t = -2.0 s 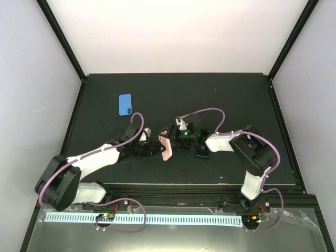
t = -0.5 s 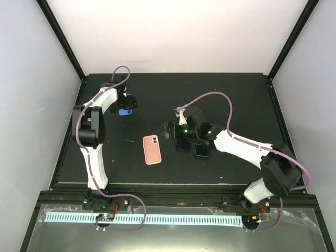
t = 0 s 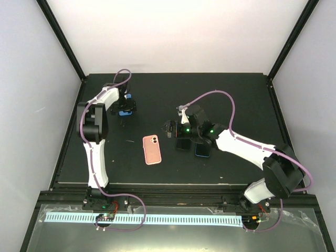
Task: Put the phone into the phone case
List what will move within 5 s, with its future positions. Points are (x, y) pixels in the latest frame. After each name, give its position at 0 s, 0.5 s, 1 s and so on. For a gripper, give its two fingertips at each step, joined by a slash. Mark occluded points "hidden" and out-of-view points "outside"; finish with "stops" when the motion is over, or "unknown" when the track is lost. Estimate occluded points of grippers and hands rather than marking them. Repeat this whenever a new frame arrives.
blue phone: (125, 104) (125, 104) (128, 117) (132, 130) (135, 136) (137, 136) (139, 137) (139, 133) (139, 126) (149, 138) (152, 143)
left gripper: (134, 107)/(116, 110) (133, 107)/(118, 110) (135, 120)/(126, 123) (137, 133)/(134, 136) (140, 138)/(139, 142) (142, 139)/(140, 142) (142, 139)/(140, 142) (138, 130)/(136, 136) (128, 116)/(127, 125) (130, 128)/(129, 135) (137, 140)/(135, 145)
right gripper: (163, 125)/(165, 132) (165, 123)/(167, 129) (162, 128)/(165, 133) (160, 133)/(163, 136) (153, 135)/(155, 139) (147, 131)/(148, 137) (145, 130)/(147, 136) (145, 130)/(146, 133) (145, 126)/(146, 130) (152, 139)/(155, 141) (154, 143)/(158, 145)

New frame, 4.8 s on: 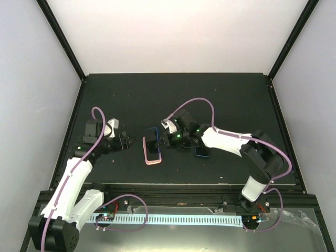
left gripper: (134, 138)/(132, 144) (140, 143)/(138, 147) (143, 143)/(141, 147) (146, 143)/(144, 147) (148, 142)/(145, 147) (148, 143)/(145, 148) (148, 145)/(146, 150) (149, 148)/(146, 151) (149, 148)/(146, 152) (149, 148)/(146, 152) (146, 149)/(144, 152)
right gripper: (155, 144)/(159, 146) (152, 143)/(156, 144) (154, 145)/(157, 146) (154, 146)/(158, 147) (154, 145)/(158, 146) (153, 145)/(158, 146) (155, 144)/(159, 146) (157, 142)/(160, 146) (156, 141)/(160, 145) (155, 140)/(160, 143) (151, 138)/(156, 141)

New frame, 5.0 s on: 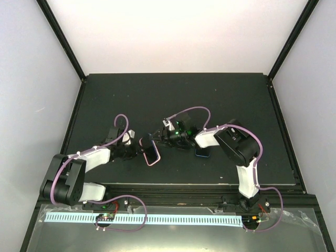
pink phone case: (150, 151) (148, 150) (149, 150) (150, 150) (150, 148) (151, 144) (151, 141) (152, 142) (152, 142) (151, 138) (150, 133)
blue phone: (150, 149) (148, 149) (149, 149) (150, 149) (150, 148) (151, 144) (151, 141) (152, 142) (152, 142) (151, 138) (150, 133)
left gripper: (146, 149)/(144, 152) (144, 150)/(143, 153) (145, 149)/(144, 152) (147, 149)/(145, 152) (148, 148)/(146, 151) (149, 144)/(148, 147) (150, 143)/(149, 145) (151, 144)/(149, 146) (151, 143)/(149, 146) (150, 139)/(149, 142) (149, 135)/(148, 138)
right gripper: (150, 138)/(156, 141) (149, 141)/(153, 144) (149, 142)/(154, 145) (151, 144)/(155, 147) (152, 145)/(157, 147) (154, 139)/(157, 142) (154, 131)/(157, 134) (154, 125)/(157, 127) (156, 127)/(158, 129) (157, 135)/(159, 138) (159, 144)/(160, 146)

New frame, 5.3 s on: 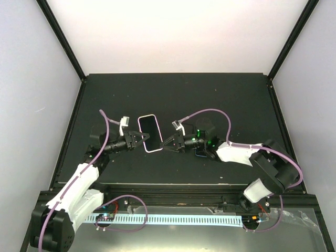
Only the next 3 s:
pink phone case: (151, 133) (150, 135) (152, 140) (155, 142) (154, 146) stops
blue phone: (151, 133) (150, 135) (152, 140) (155, 142) (154, 146) stops
left gripper: (150, 135)/(149, 138) (149, 137)/(148, 140) (151, 141)/(149, 143) (152, 141)/(151, 145) (148, 138)/(151, 147) (144, 130)/(143, 138) (135, 119)/(132, 131)
right gripper: (160, 144)/(162, 147) (161, 143)/(163, 148) (165, 134)/(166, 137) (174, 128)/(176, 135) (178, 126)/(180, 134) (184, 125)/(187, 133) (192, 118)/(195, 130)

